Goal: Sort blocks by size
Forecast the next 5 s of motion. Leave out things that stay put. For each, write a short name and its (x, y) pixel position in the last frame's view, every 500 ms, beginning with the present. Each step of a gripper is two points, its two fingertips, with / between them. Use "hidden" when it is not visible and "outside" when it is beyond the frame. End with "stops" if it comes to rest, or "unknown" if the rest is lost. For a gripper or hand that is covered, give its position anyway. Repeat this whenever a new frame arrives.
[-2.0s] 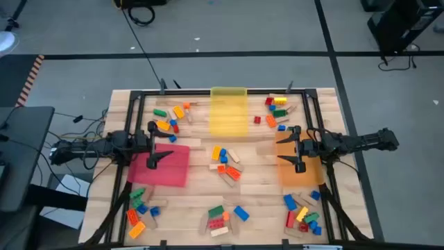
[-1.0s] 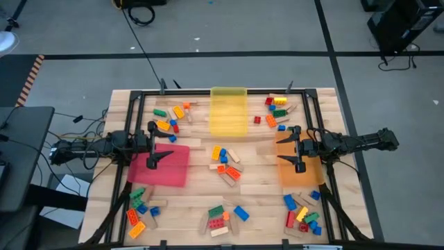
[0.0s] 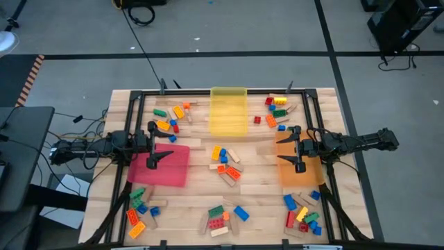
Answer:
robot's left gripper: (174, 137)/(174, 152) (174, 137)/(174, 152) (174, 137)/(174, 152) (173, 136)/(173, 151) (173, 135)/(173, 151) (173, 135)/(172, 151) (173, 135)/(173, 151) (172, 134)/(171, 147) (166, 119)/(167, 127) (159, 106)/(169, 110) (181, 103)/(193, 105)

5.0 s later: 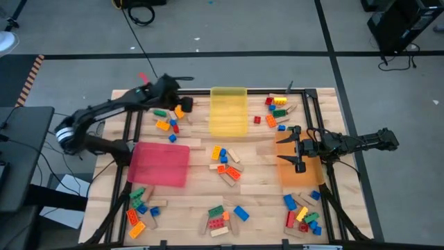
plain wooden block: (189, 116) (189, 116) (189, 116) (189, 116) hidden hidden (228, 106) (228, 115) (229, 115) (229, 115) hidden
robot's left gripper: (181, 103)/(193, 105) (186, 116)/(198, 113) (186, 120)/(197, 116) (188, 119)/(192, 117) (194, 108)/(196, 107) (217, 84)/(219, 84) (227, 104)/(230, 105) (227, 110)/(230, 111) (232, 98)/(235, 100) (232, 94)/(235, 96) (234, 112)/(237, 115)

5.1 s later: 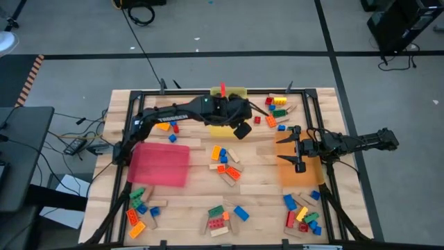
yellow toy brick: (216, 153) (216, 153) (216, 153) (216, 153) (216, 153) hidden hidden hidden hidden hidden (200, 144)
robot's left gripper: (235, 114)/(238, 117) (252, 124)/(253, 127) (245, 120)/(247, 124) (220, 127)/(221, 131) (215, 128)/(217, 136) (217, 128)/(222, 137) (215, 142)/(220, 149) (215, 146)/(220, 154) (215, 147)/(219, 154) (215, 150)/(217, 153) (213, 145)/(215, 148)

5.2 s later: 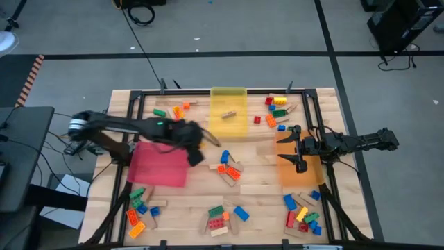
yellow toy brick: (200, 144) (179, 152) hidden (158, 163) stops
robot's left gripper: (197, 143)/(199, 147) (165, 158)/(167, 161) (159, 157)/(162, 165) (174, 151)/(175, 159) (196, 140)/(199, 149) (210, 135)/(214, 143) (210, 134)/(214, 141) (202, 121)/(206, 128) (194, 118)/(198, 125) (193, 124)/(196, 131) (193, 124)/(196, 131)
robot's right gripper: (278, 155)/(276, 142) (278, 155)/(276, 142) (278, 155)/(276, 142) (278, 155)/(276, 142) (278, 155)/(276, 142) (278, 154)/(276, 142) (281, 136)/(283, 125) (271, 108)/(278, 101) (254, 108)/(259, 102) (259, 124)/(260, 114) (256, 125)/(256, 115)

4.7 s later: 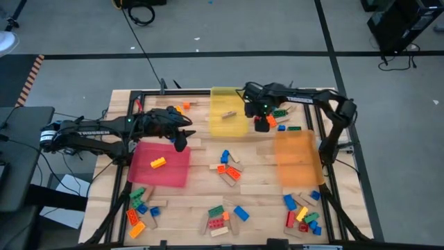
small red toy brick: (257, 120) hidden hidden hidden hidden hidden hidden hidden hidden (282, 156) (282, 156)
robot's right gripper: (257, 125)/(257, 115) (256, 125)/(256, 115) (256, 124)/(257, 117) (259, 121)/(261, 116) (277, 119)/(281, 115) (295, 139)/(300, 137) (286, 154)/(291, 152) (281, 157)/(291, 153) (284, 152)/(294, 149) (286, 153)/(291, 150) (295, 189)/(299, 187)

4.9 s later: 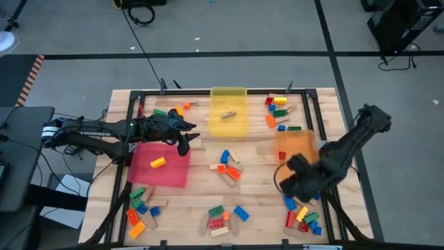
large blue toy brick: (290, 202) hidden hidden hidden hidden hidden hidden (238, 162) (215, 138) (208, 137) (204, 137)
robot's left gripper: (197, 126)/(200, 134) (197, 127)/(200, 135) (197, 127)/(200, 135) (197, 127)/(200, 135) (197, 127)/(200, 135) (198, 128)/(200, 136) (200, 128)/(202, 137) (203, 131)/(204, 139) stops
robot's right gripper: (293, 184)/(296, 182) (292, 202)/(296, 200) (290, 207)/(296, 206) (285, 204)/(297, 201) (276, 208)/(286, 206) (274, 209)/(280, 207) (250, 203)/(255, 199) (236, 165)/(242, 160) (211, 141)/(215, 136) (205, 142)/(208, 136) (200, 144)/(202, 137)

